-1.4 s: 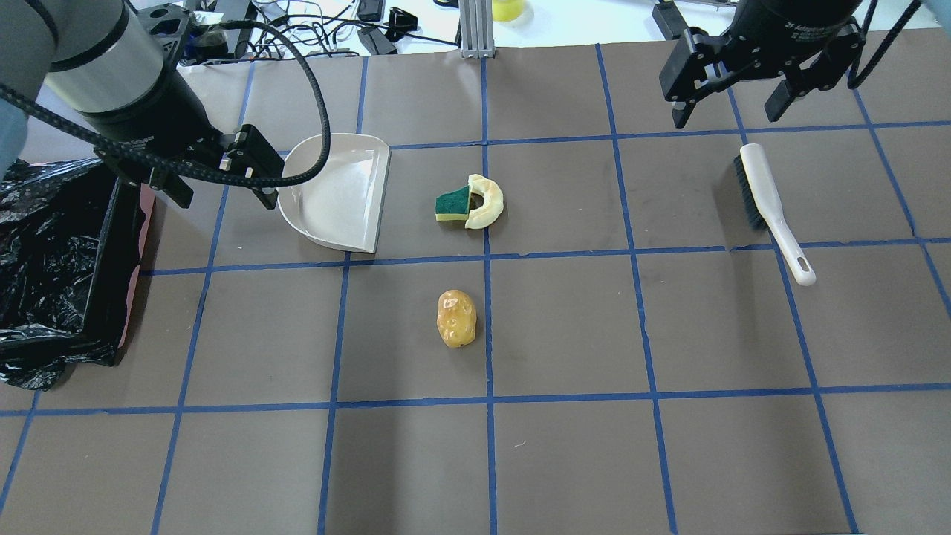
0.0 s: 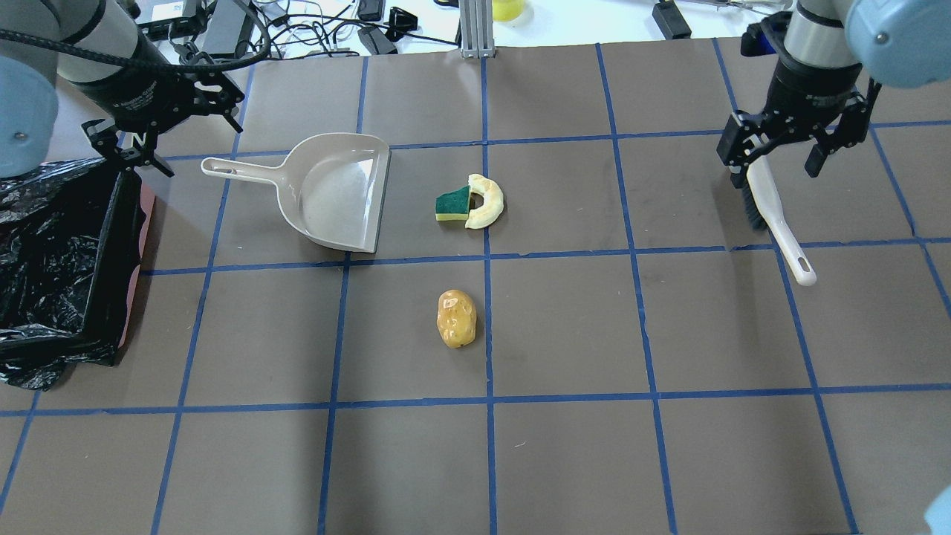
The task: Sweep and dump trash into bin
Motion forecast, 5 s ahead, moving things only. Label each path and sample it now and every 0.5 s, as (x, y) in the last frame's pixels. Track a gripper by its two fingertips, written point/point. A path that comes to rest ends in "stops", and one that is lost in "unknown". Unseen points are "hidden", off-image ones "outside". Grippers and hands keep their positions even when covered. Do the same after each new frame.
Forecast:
white hand brush with black bristles: (770, 208) (770, 208) (770, 208) (770, 208) (743, 188) (716, 167) (674, 156) (585, 185) (521, 213) (481, 219) (434, 215)
green and yellow sponge: (453, 205) (453, 205) (453, 205) (453, 205) (453, 205) (453, 205) (453, 205) (453, 205) (450, 205) (432, 201) (384, 188)
robot's left gripper: (175, 172)/(236, 131) (187, 163)/(223, 109) (215, 176)/(242, 127) (225, 183)/(249, 139) (238, 189)/(258, 146) (247, 191)/(264, 155) (254, 182)/(262, 167) (252, 177)/(257, 161) (259, 181)/(263, 166) stops
robot's right gripper: (738, 184)/(807, 175) (766, 217)/(823, 208) (764, 257)/(817, 253) (771, 262)/(807, 259) (780, 259)/(796, 258) (771, 221)/(787, 218) (683, 206)/(700, 202) (579, 237)/(595, 236) (515, 261)/(530, 262) (462, 262)/(477, 264) (409, 258)/(422, 261)

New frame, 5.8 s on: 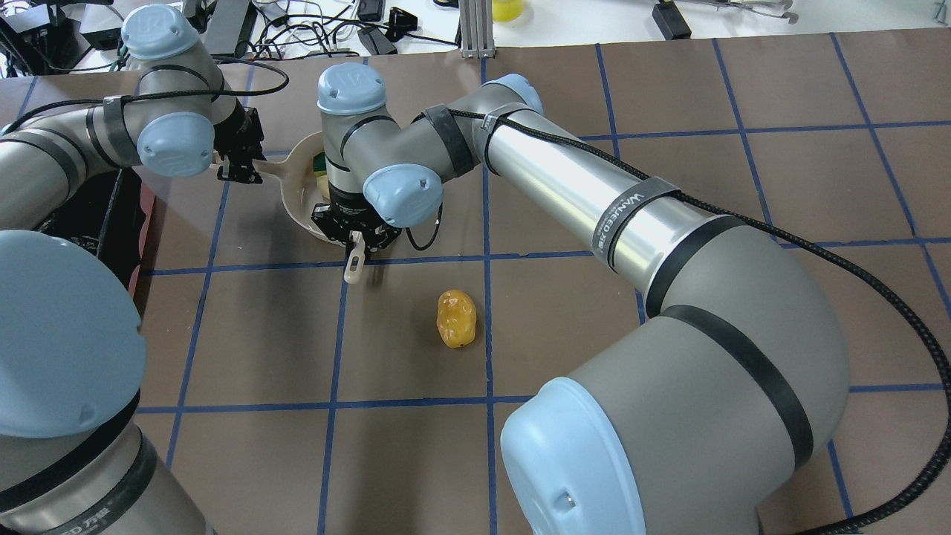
beige dustpan: (315, 186) (315, 186) (316, 188) (323, 215) (330, 253) (332, 280) (334, 285) (336, 284) (325, 275) stops
white hand brush with black bristles: (371, 213) (373, 210) (415, 201) (481, 247) (522, 317) (526, 353) (507, 362) (485, 365) (467, 360) stops
green and yellow sponge: (327, 163) (328, 163) (329, 163) (336, 188) (345, 224) (347, 251) (349, 257) (350, 257) (336, 246) stops
pale yellow curved bread piece: (340, 183) (338, 184) (339, 187) (347, 213) (354, 249) (357, 276) (359, 280) (361, 278) (347, 269) stops
robot's left gripper: (259, 184)/(263, 168) (259, 183)/(264, 168) (256, 180)/(261, 165) (263, 207)/(268, 191) (266, 252)/(272, 235) (267, 278)/(273, 261) (272, 291)/(277, 274) (274, 292)/(278, 274) (253, 275)/(257, 258) stops
robot's right gripper: (354, 255)/(369, 258) (359, 255)/(374, 257) (412, 249)/(428, 248) (491, 297)/(509, 295) (528, 369)/(547, 367) (524, 398)/(543, 398) (506, 413)/(524, 414) (470, 422)/(487, 425) (444, 419)/(461, 422) stops

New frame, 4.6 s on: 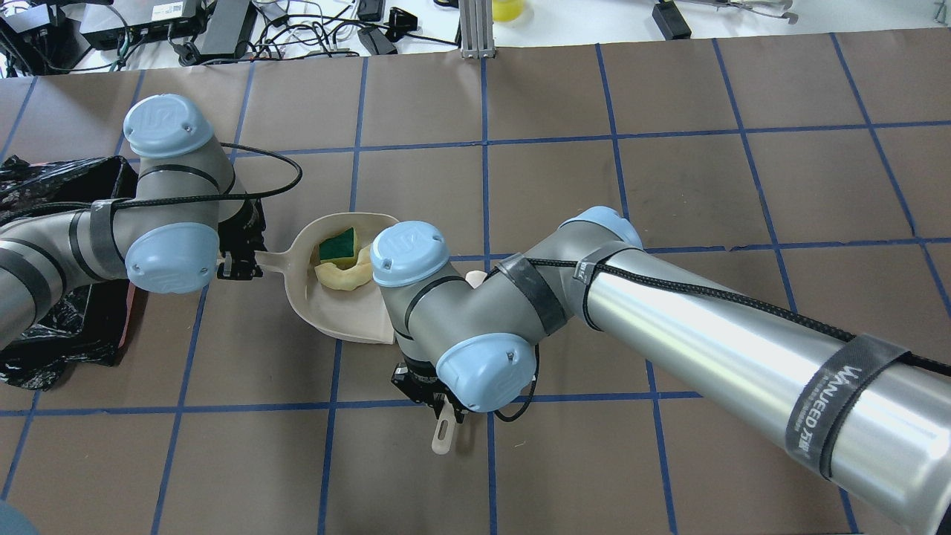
beige dustpan: (327, 276) (330, 274) (331, 273) (331, 273) (331, 273) (335, 262) (341, 246) (345, 240) (346, 218) (319, 182) (265, 174)
white hand brush with black bristles: (462, 358) (459, 358) (442, 349) (415, 335) (381, 324) (374, 318) (393, 311) (447, 291) (559, 265) (680, 243) (736, 204)
green and yellow sponge: (337, 247) (339, 245) (340, 246) (339, 247) hidden hidden hidden hidden (349, 193) hidden hidden
pale yellow curved bread piece: (346, 270) (348, 269) (349, 270) (347, 270) hidden hidden hidden (355, 233) (363, 214) (339, 177) (289, 169)
golden potato-shaped lump: hidden hidden hidden hidden (361, 244) (360, 234) (358, 220) hidden (364, 195) (330, 156) (274, 150)
robot's left gripper: (259, 276)/(263, 259) (261, 275)/(265, 258) (263, 276)/(266, 259) (263, 277)/(267, 260) (263, 276)/(267, 259) (265, 269)/(268, 252) (276, 252)/(279, 234) (277, 248)/(280, 231) (283, 234)/(285, 216) (258, 204)/(259, 185) (203, 197)/(205, 178)
robot's right gripper: (443, 416)/(460, 419) (440, 416)/(457, 419) (425, 408)/(441, 412) (392, 389)/(407, 394) (348, 375)/(363, 380) (329, 371)/(344, 375) (371, 372)/(387, 374) (443, 344)/(461, 343) (563, 322)/(582, 319) (697, 307)/(716, 303) (752, 262)/(768, 259)

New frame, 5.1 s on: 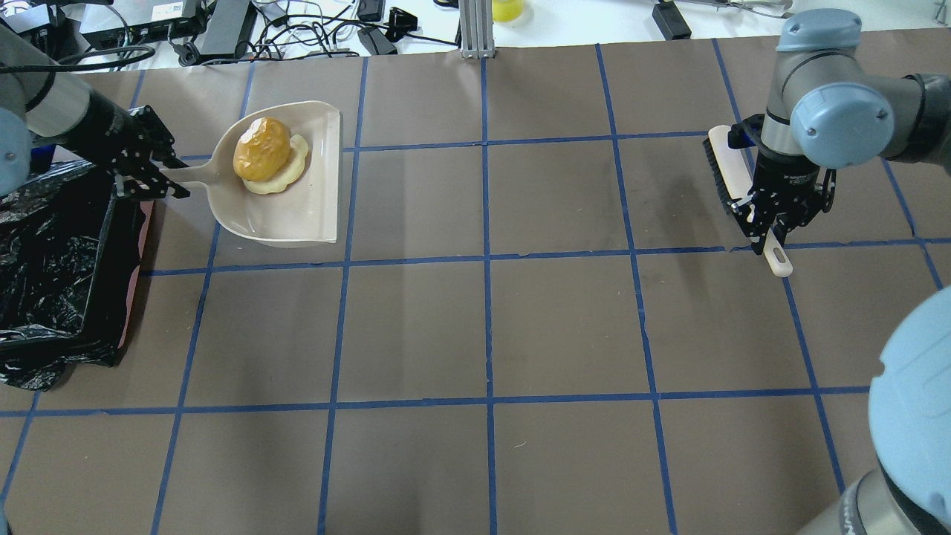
beige dustpan: (253, 174) (166, 193) (114, 215) (66, 239) (21, 258) (4, 250) (4, 242) (6, 231) (8, 216) (8, 210) (6, 201)
white hand brush with black bristles: (743, 196) (761, 189) (761, 191) (760, 193) (759, 194) stops
green and yellow sponge: hidden (190, 152) (145, 170) (95, 191) (47, 210) (14, 215) (5, 216) (4, 206) (14, 196) (23, 214) (43, 242)
pale yellow curved bread piece: (278, 169) (198, 184) (141, 206) (86, 228) (34, 247) (10, 247) (3, 242) (4, 231) hidden (62, 276) (63, 287)
golden potato-shaped lump: (262, 150) (173, 166) (115, 187) (61, 209) (13, 227) (2, 227) hidden hidden (13, 224) (56, 272) (80, 298)
robot's left gripper: (189, 197)/(191, 178) (100, 208)/(106, 188) (20, 238)/(29, 217) outside outside outside outside outside outside outside outside
robot's right gripper: (757, 253)/(773, 251) (772, 241)/(788, 239) (779, 247)/(795, 245) (780, 249)/(796, 247) (775, 247)/(803, 243) (766, 241)/(817, 235) (765, 237)/(818, 232) (771, 215)/(828, 211) (779, 161)/(851, 158) (692, 150)/(773, 148) (642, 141)/(724, 137)

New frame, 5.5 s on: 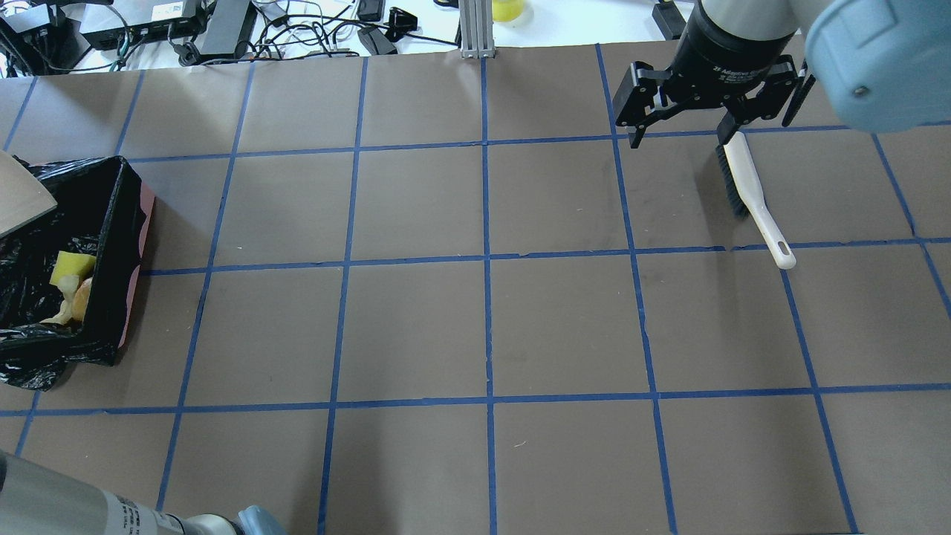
beige dustpan: (4, 190) (16, 181) (61, 177) (166, 162) (252, 160) (288, 175) (305, 184) (317, 189) stops
robot's left gripper: outside outside outside (93, 136)/(105, 118) (186, 153)/(192, 135) (222, 170)/(230, 153) (247, 183)/(254, 167) (260, 187)/(266, 172) stops

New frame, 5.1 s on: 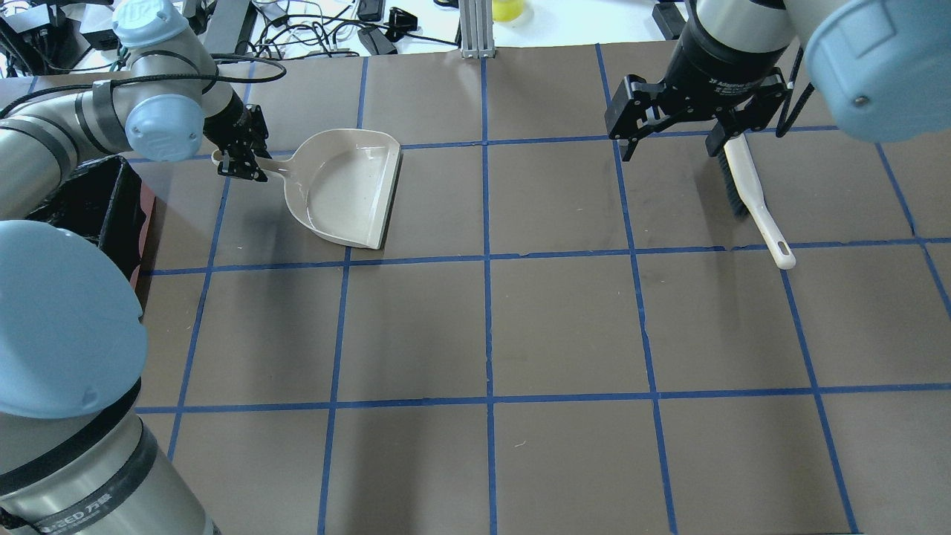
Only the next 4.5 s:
robot's left gripper: (264, 182)/(269, 167) (265, 184)/(270, 169) (265, 184)/(270, 170) (266, 185)/(270, 170) (266, 194)/(272, 175) (248, 189)/(265, 146) (223, 169)/(254, 125) (198, 151)/(250, 119) (174, 155)/(238, 132) (139, 159)/(213, 146)

